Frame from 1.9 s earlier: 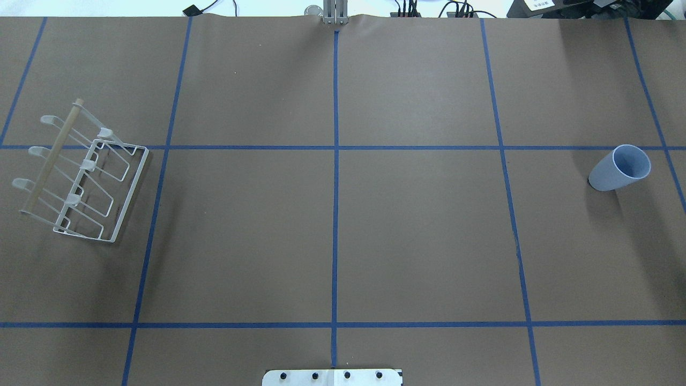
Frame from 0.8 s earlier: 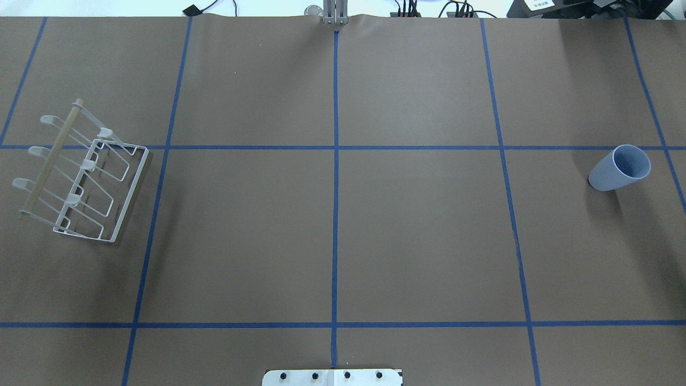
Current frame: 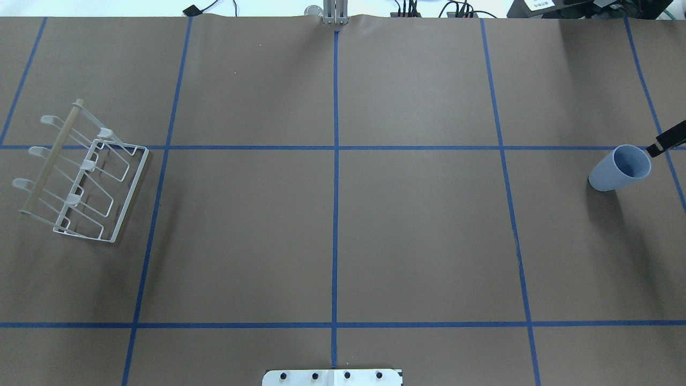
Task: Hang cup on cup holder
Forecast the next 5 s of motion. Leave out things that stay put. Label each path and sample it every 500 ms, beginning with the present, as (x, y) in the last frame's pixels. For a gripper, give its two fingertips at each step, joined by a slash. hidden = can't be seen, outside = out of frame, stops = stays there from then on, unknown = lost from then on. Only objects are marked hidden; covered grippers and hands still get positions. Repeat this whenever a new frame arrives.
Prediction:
light blue cup: (618, 168) (618, 168) (618, 168) (614, 168) (604, 163) (571, 141) (526, 115) (465, 122) (412, 146) (379, 143) (352, 131)
robot's left gripper: outside outside outside outside outside outside outside outside/(2, 39) (81, 42)/(88, 4) (194, 70)/(189, 16) (257, 101)/(254, 45)
robot's right gripper: (651, 152)/(685, 141) (640, 162)/(672, 152) (630, 161)/(662, 152) (622, 166)/(641, 159) (621, 159)/(623, 158) (588, 137)/(589, 137) (543, 109)/(544, 109) (479, 118)/(480, 119) (424, 152)/(425, 153) (396, 149)/(396, 149) (371, 136)/(371, 137)

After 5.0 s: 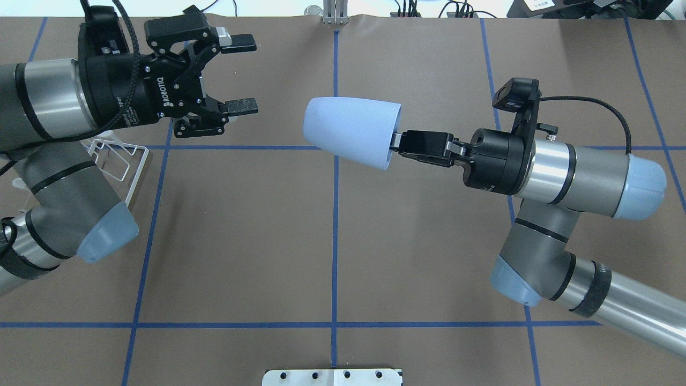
light blue cup: (353, 131) (347, 129) (343, 129) (340, 132) (338, 136) (326, 122) (308, 96) (287, 73) (245, 82) (187, 89) (132, 93)
robot's left gripper: (256, 101)/(254, 44) (281, 132)/(283, 80) (294, 148)/(298, 94) (307, 152)/(311, 96) (311, 155)/(315, 101) (316, 155)/(317, 109) (307, 141)/(307, 94) (269, 89)/(272, 45) (218, 88)/(234, 61) (157, 93)/(189, 83) (89, 78)/(128, 81)
robot's right gripper: (371, 137)/(371, 137) (366, 135)/(366, 135) (362, 135)/(362, 136) (359, 139)/(359, 140) (356, 140)/(356, 140) (355, 136)/(356, 144) (380, 131)/(379, 144) (424, 70)/(433, 87) (479, 33)/(511, 37) (544, 56)/(586, 50) (593, 93)/(636, 83)

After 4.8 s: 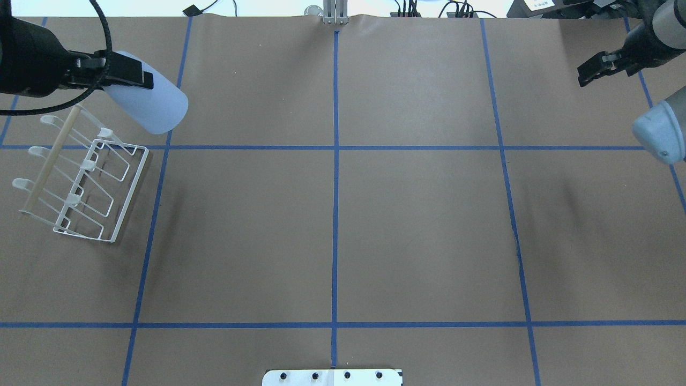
light blue cup: (147, 94) (99, 89) (85, 88) (84, 93) (89, 103) (97, 115) (106, 133) (116, 144) stops
robot's left gripper: (111, 83)/(148, 82) (61, 70)/(102, 79) (51, 69)/(91, 80) (55, 74)/(93, 84) (62, 82)/(99, 91) (75, 96)/(111, 106) (75, 100)/(116, 111) (42, 86)/(88, 101) outside/(5, 79) outside outside
robot's right gripper: (582, 83)/(626, 73) (603, 103)/(646, 96) (607, 106)/(651, 100) (608, 110)/(652, 104) (609, 111)/(652, 106) (609, 112)/(653, 107) (610, 112)/(653, 107) (620, 111)/(664, 108) (650, 120)/outside outside outside

